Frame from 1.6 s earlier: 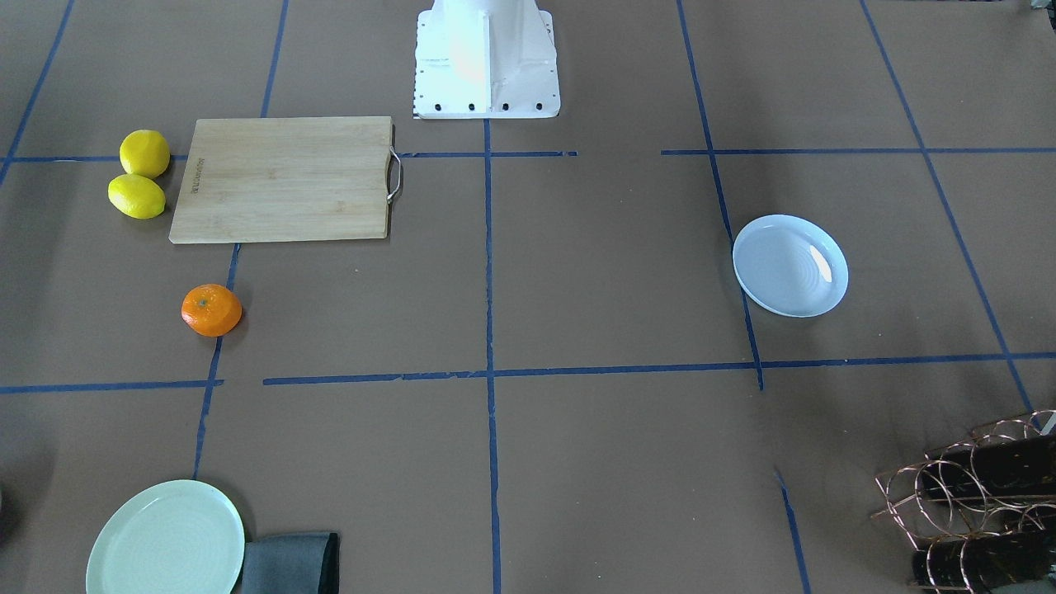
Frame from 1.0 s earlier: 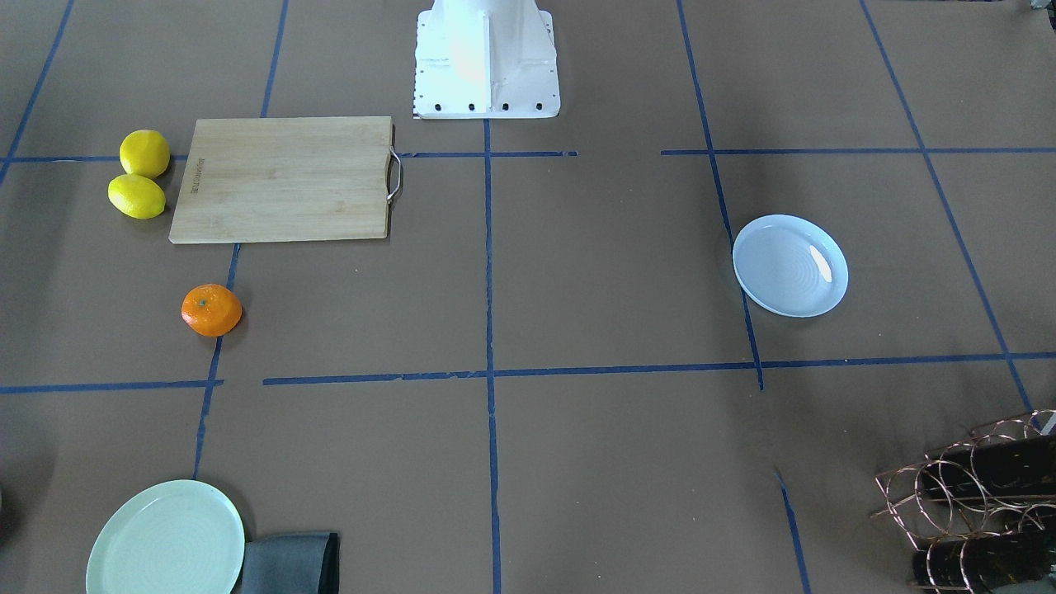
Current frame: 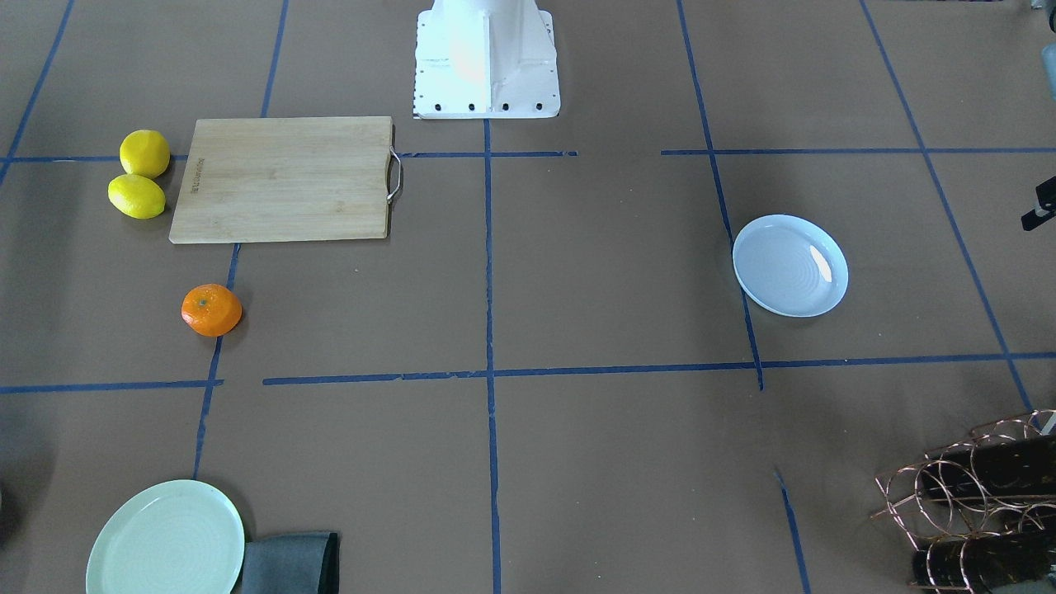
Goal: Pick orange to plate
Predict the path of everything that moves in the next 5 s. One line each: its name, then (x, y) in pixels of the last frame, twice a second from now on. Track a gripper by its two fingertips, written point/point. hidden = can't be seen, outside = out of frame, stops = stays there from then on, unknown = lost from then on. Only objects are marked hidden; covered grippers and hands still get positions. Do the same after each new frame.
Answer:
light blue plate: (790, 266) (790, 266) (790, 266) (790, 266) (790, 266) (790, 265) (789, 263) (789, 261) (773, 264) (748, 270) (626, 280)
robot's left gripper: outside/(1026, 227) (1016, 260)/(958, 250) (947, 271)/(894, 267) (883, 266)/(836, 265) (863, 262)/(817, 262) (858, 262)/(814, 263) (847, 263)/(821, 263) (833, 260)/(831, 260) (829, 247)/(827, 246) (806, 262)/(804, 261) (660, 274)/(658, 274)

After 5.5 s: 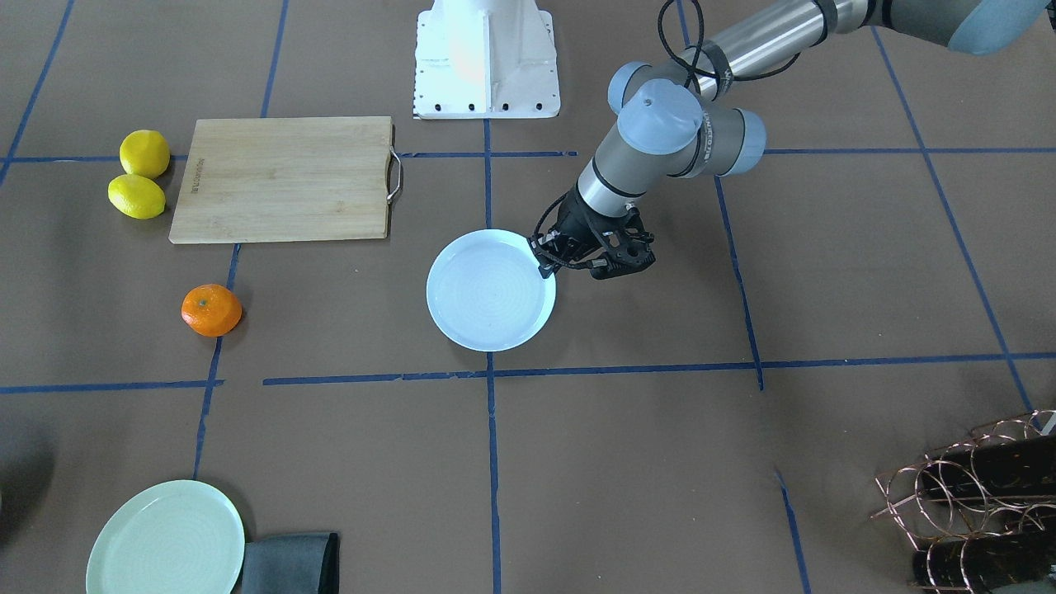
orange fruit: (211, 310) (211, 310) (211, 310) (211, 310) (211, 310) (211, 310) (211, 310) (213, 310) (230, 307) (281, 298) (353, 297)
robot's left gripper: (545, 273)/(543, 273) (548, 279)/(541, 281) (608, 287)/(567, 293) (703, 283)/(646, 287) (762, 282)/(700, 282) (770, 283)/(707, 284) (772, 284)/(710, 285) (774, 284)/(711, 286) (779, 287)/(716, 287) (856, 290)/(787, 286) (915, 283)/(845, 277)
robot's right gripper: outside outside (79, 261)/(9, 269) (182, 277)/(116, 284) (230, 301)/(166, 308) (241, 311)/(178, 317) (240, 316)/(178, 322) (245, 315)/(183, 321) (250, 311)/(201, 318) (314, 299)/(262, 307) (409, 286)/(358, 295)

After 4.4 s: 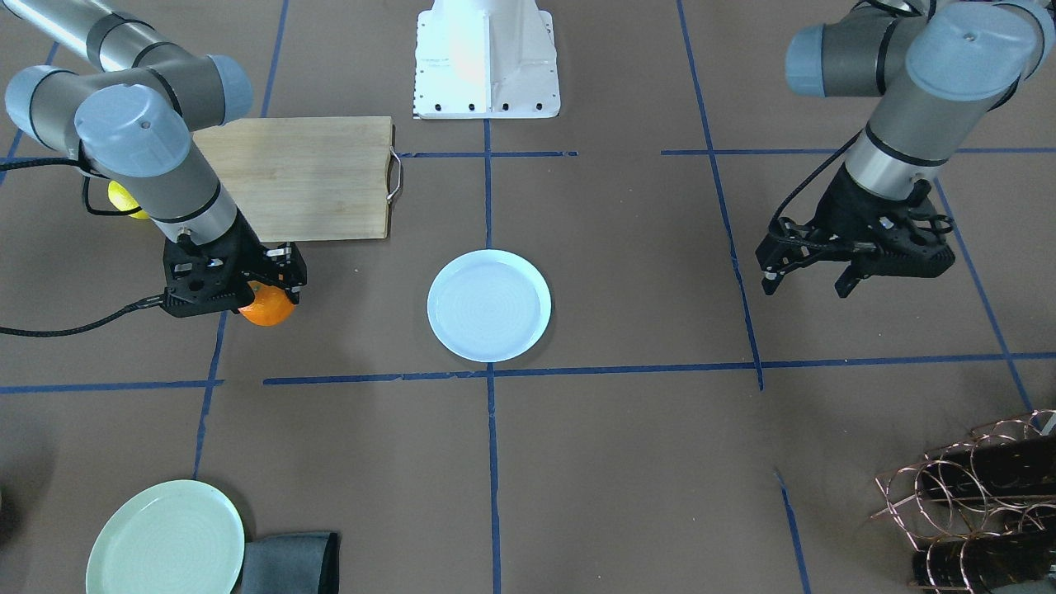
orange fruit: (266, 299) (338, 297) (410, 296) (472, 296) (484, 298) stops
robot's left gripper: (837, 293)/(769, 289) (893, 283)/(824, 278) (1023, 286)/(945, 281) outside/(982, 282) outside/(986, 285) outside/(988, 286) outside/(990, 282) outside/(1047, 255) outside outside outside
robot's right gripper: (296, 301)/(244, 310) (387, 285)/(336, 294) (473, 295)/(424, 304) (498, 302)/(451, 310) (510, 303)/(462, 310) (525, 302)/(465, 310) (460, 302)/(391, 309) (280, 276)/(202, 290) (71, 276)/outside outside outside

